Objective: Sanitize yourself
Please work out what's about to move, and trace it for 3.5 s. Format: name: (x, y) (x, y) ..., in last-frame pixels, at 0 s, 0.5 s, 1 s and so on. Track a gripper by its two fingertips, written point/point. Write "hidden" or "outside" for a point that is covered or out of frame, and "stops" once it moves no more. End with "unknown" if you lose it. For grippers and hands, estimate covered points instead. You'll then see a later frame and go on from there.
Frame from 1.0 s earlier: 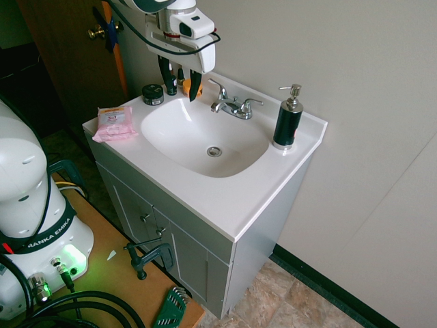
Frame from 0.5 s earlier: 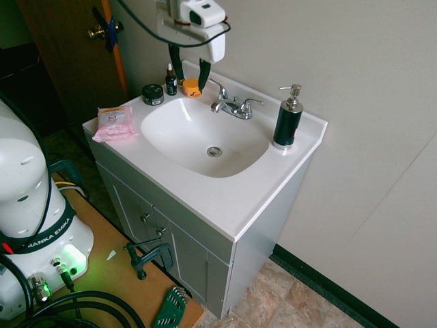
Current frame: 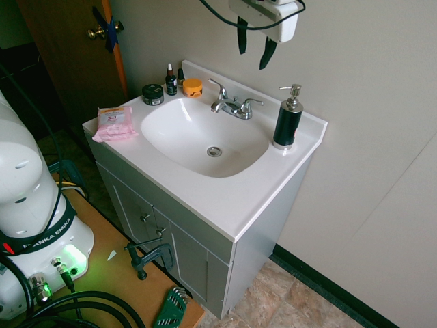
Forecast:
gripper: (263, 66)/(245, 51) (292, 75)/(277, 59) (297, 82)/(290, 74) (303, 81)/(302, 79) (303, 81)/(303, 81) (298, 88)/(298, 88) (297, 79)/(297, 79) (261, 73)/(261, 73)

